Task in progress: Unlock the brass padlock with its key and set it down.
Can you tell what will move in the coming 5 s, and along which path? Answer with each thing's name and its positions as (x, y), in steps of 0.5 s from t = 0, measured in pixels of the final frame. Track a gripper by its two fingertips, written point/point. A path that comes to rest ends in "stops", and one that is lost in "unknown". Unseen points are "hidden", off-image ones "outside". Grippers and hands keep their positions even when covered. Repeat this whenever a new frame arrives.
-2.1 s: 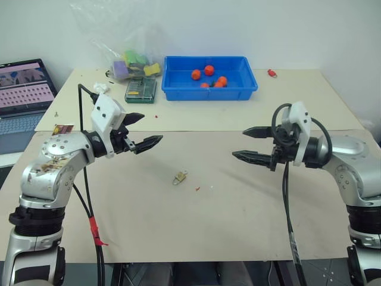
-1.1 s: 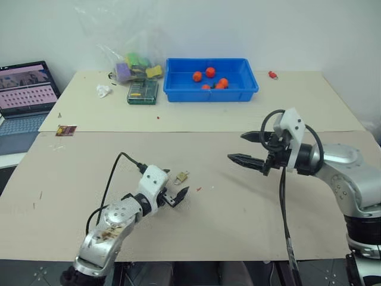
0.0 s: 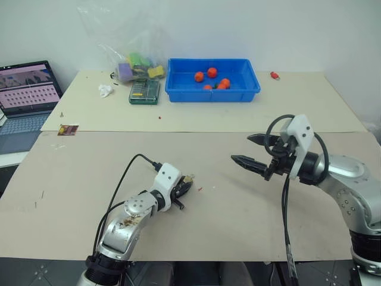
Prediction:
brass padlock: (185, 181) (172, 160) (181, 179) (187, 176) (190, 173) (190, 172) (192, 170) stops
small silver key: (192, 176) (181, 156) (191, 176) (197, 173) (201, 171) (201, 169) hidden hidden hidden (207, 168) hidden
left gripper: (185, 176)/(192, 182) (176, 154)/(178, 161) (185, 173)/(186, 179) (192, 169)/(193, 176) (196, 166)/(198, 173) (195, 164)/(198, 171) (198, 163)/(200, 170) (201, 163)/(201, 170) stops
right gripper: (246, 138)/(231, 157) (238, 144)/(226, 161) (214, 163)/(209, 181) (198, 173)/(194, 184) (201, 166)/(198, 173) (200, 169)/(199, 171) (200, 164)/(198, 170) (199, 159)/(196, 169) (197, 156)/(193, 166) (201, 164)/(196, 176) (201, 166)/(198, 170)

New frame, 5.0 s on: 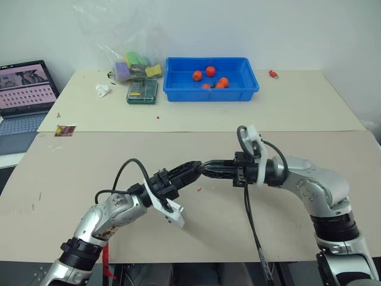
brass padlock: (195, 169) (193, 169) (192, 167) (196, 167) (199, 169) (201, 169) (204, 168) (206, 171) (211, 174) (220, 176) (213, 187)
left gripper: (201, 161)/(202, 170) (188, 161)/(192, 178) (174, 160)/(182, 180) (179, 162)/(186, 172) (194, 169)/(195, 172) (198, 169)/(199, 172) (202, 167)/(203, 170) (204, 168)/(206, 171) (206, 166)/(208, 169) (199, 164)/(205, 172) (181, 168)/(195, 192)
right gripper: (201, 166)/(198, 170) (199, 165)/(197, 170) (199, 165)/(197, 170) (203, 164)/(201, 170) (207, 166)/(204, 172) (209, 167)/(206, 172) (212, 165)/(209, 171) (213, 168)/(209, 174) (219, 173)/(216, 178) (227, 174)/(224, 180) (222, 185)/(219, 190)

